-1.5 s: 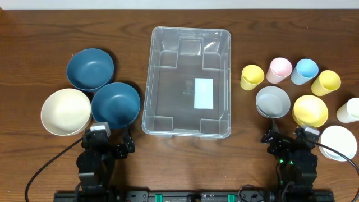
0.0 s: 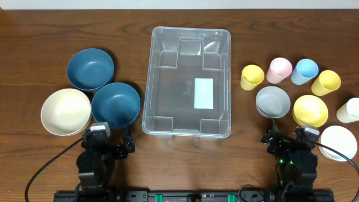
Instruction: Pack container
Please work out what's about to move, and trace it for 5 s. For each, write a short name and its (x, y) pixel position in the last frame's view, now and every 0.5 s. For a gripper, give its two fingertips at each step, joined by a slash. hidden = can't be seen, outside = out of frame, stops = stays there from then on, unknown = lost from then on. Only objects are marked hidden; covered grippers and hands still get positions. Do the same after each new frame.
large cream bowl: (66, 112) (66, 112) (66, 112) (66, 112) (66, 112) (66, 112) (66, 112) (66, 112) (49, 97) (112, 56) (177, 48)
robot's left gripper: (101, 128)/(128, 125) (101, 128)/(128, 125) (88, 120)/(118, 115) (65, 90)/(96, 79) (30, 118)/(50, 93) (38, 130)/(48, 109) (45, 134)/(55, 117) (54, 133)/(56, 130) (38, 120)/(39, 119) (94, 61)/(95, 61) (161, 50)/(162, 50)

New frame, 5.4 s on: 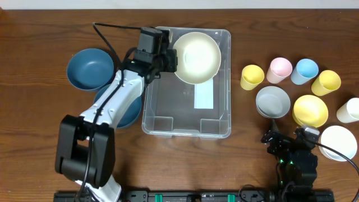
large cream bowl: (196, 58) (186, 65) (183, 66) stops
dark blue bowl: (90, 70) (90, 70) (90, 70) (90, 70) (90, 70) (115, 67) (139, 64) (164, 61) (174, 61) (181, 64) (181, 64)
dark blue bowl: (117, 105) (117, 105) (117, 105) (117, 105) (117, 105) (119, 111) (121, 116) (123, 122) stops
robot's left gripper: (173, 55)/(174, 55) (168, 52)/(174, 52) (160, 56)/(174, 56) (67, 78)/(86, 66) (72, 94)/(85, 83) (82, 91)/(82, 91) (70, 70)/(71, 70) (139, 61)/(140, 61) (165, 60)/(166, 60) (158, 54)/(168, 54) (98, 80)/(118, 75)

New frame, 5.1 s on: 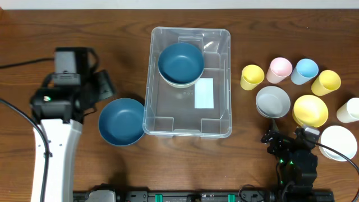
dark blue bowl: (123, 122) (123, 122) (121, 117) (107, 76) (163, 51) (179, 51) (180, 57) (181, 62) stops
robot's left gripper: (86, 91)/(105, 83) (87, 130)/(103, 120) (102, 132)/(103, 131) (85, 94)/(86, 93) (139, 48)/(140, 47) (161, 53)/(162, 53) (136, 42)/(155, 39) (44, 69)/(75, 51) (41, 76)/(71, 56) stops
robot's right gripper: (273, 121)/(299, 131) (273, 121)/(299, 131) (273, 121)/(299, 131) (273, 121)/(299, 131) (273, 121)/(299, 131) (273, 121)/(299, 131) (273, 121)/(299, 131) (273, 121)/(299, 131) (265, 117)/(286, 128) (286, 116)/(309, 135) (325, 126)/(344, 156)

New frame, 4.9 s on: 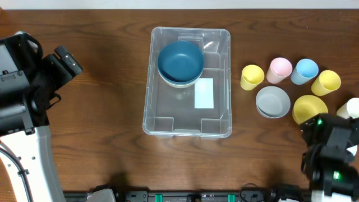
small white bowl: (338, 144) (337, 143) (336, 140) (331, 126) (325, 111) (302, 84) (181, 59) (174, 83) (169, 99) (170, 102) (170, 105)
robot's right gripper: (321, 122)/(343, 151) (335, 142)/(343, 173) (336, 146)/(339, 170) (339, 165)/(339, 165) (339, 160)/(339, 160) (303, 95)/(303, 95) (197, 56)/(197, 56) (190, 79)/(190, 79) (185, 93)/(185, 93) (178, 90)/(185, 88) (234, 67)/(257, 71)

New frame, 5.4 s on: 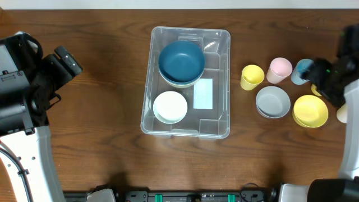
small yellow bowl: (310, 111) (310, 111) (310, 112) (302, 120) (251, 107) (200, 95) (170, 91) (170, 99) (169, 107) stops
small grey bowl: (273, 102) (273, 102) (273, 102) (265, 100) (265, 100) (265, 100) (265, 100) (265, 100) (265, 100) (265, 100) (264, 103)
robot's right gripper: (309, 82)/(330, 99) (309, 114)/(321, 133) (306, 123)/(313, 136) (309, 135)/(309, 135) (300, 103)/(300, 103) (207, 75)/(207, 75) (184, 87)/(184, 87) (174, 98)/(186, 94) (212, 74)/(231, 73) (283, 85)/(302, 94) (272, 105)/(286, 114)

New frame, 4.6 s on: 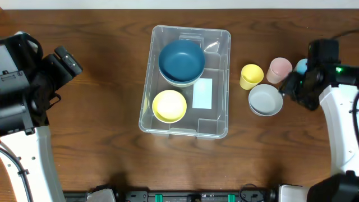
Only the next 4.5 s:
small grey bowl: (265, 100) (263, 103) (262, 107) (233, 92) (186, 93) (169, 103) (169, 105) stops
robot's right gripper: (284, 93)/(302, 102) (270, 108)/(283, 116) (274, 119)/(275, 120) (261, 93)/(261, 93) (190, 91)/(190, 91) (173, 99)/(188, 95) (240, 60)/(266, 63) (351, 92)/outside (356, 114)/outside (355, 123)/outside

